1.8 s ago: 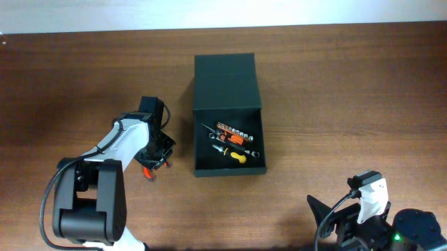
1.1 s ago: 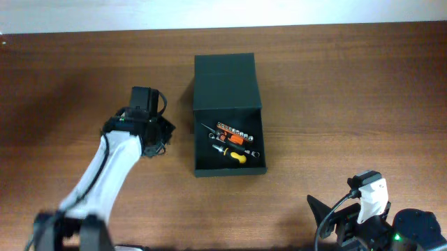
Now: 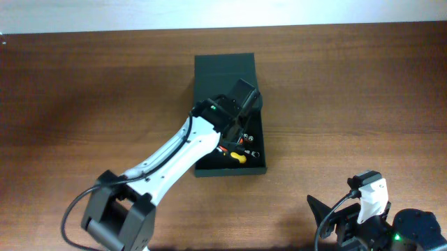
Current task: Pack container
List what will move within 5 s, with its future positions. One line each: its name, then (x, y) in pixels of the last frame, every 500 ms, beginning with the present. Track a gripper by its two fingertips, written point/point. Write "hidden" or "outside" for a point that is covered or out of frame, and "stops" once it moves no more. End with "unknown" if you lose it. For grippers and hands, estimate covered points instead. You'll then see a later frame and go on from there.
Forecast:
red-handled pliers: (228, 142) (223, 149) (219, 149) stops
robot's left gripper: (235, 131)/(236, 128) (234, 141)/(235, 138) (228, 145)/(237, 125) (208, 120)/(237, 96) (178, 122)/(215, 105) (158, 138)/(197, 121) (153, 122)/(190, 105) (149, 89)/(149, 89) (170, 98)/(170, 98) (183, 111)/(183, 111) (196, 107)/(196, 107)
robot's right gripper: (309, 197)/(346, 182) (309, 197)/(346, 182) (309, 197)/(346, 182) (309, 197)/(346, 182) (310, 197)/(347, 181) (309, 195)/(345, 179) (291, 132)/(326, 124) (294, 71)/(295, 71) (288, 87)/(288, 87) (281, 101)/(281, 101) (259, 108)/(259, 108)

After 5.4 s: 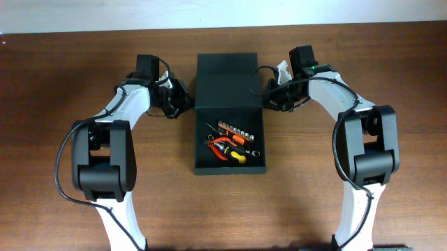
red-handled pliers: (220, 147) (219, 143) (219, 134) (217, 139) (212, 146) (210, 148) hidden hidden hidden hidden hidden
dark box with hinged lid: (229, 114) (229, 110) (229, 88) (226, 91) (223, 100) (221, 114) (220, 143) stops
orange socket rail: (236, 131) (236, 127) (236, 117) (234, 122) (230, 130) (230, 133) hidden hidden hidden hidden hidden
yellow and black stubby screwdriver: (231, 153) (230, 149) (230, 140) (229, 145) (223, 151) (221, 155) hidden hidden hidden hidden hidden
orange and black screwdriver: (229, 135) (229, 130) (228, 120) (226, 126) (223, 133) (221, 136) hidden hidden hidden hidden hidden
metal ring wrench: (234, 146) (233, 142) (233, 133) (231, 139) (227, 147) (224, 151) hidden hidden hidden hidden hidden
robot's left gripper: (198, 101)/(198, 101) (199, 93)/(199, 93) (198, 81)/(198, 81) (194, 84)/(194, 84) (193, 87)/(193, 87) (186, 92)/(186, 92) (182, 102)/(182, 102) (157, 119)/(188, 116) (126, 121)/(167, 129) (121, 186)/(164, 199) (121, 207)/(164, 219)
robot's right gripper: (257, 103)/(257, 103) (256, 98)/(256, 98) (258, 84)/(258, 84) (259, 77)/(259, 77) (254, 83)/(254, 83) (256, 93)/(256, 93) (265, 112)/(265, 112) (267, 120)/(296, 107) (304, 159)/(341, 138) (320, 199)/(360, 174) (320, 199)/(360, 174)

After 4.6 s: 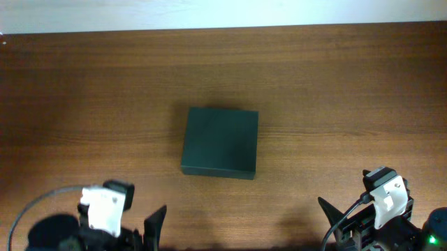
robot's left gripper: (122, 197)/(164, 209) (120, 207)/(163, 219) (107, 175)/(153, 184) (122, 181)/(160, 184) (125, 188)/(161, 188) (119, 190)/(155, 187) stops
robot's right gripper: (320, 199)/(360, 174) (320, 199)/(360, 174) (320, 199)/(360, 174) (320, 199)/(360, 174) (320, 199)/(360, 174) (320, 199)/(360, 174) (320, 199)/(360, 174) (322, 197)/(363, 173) (311, 184)/(347, 171) (304, 189)/(337, 180) (304, 189)/(337, 179)

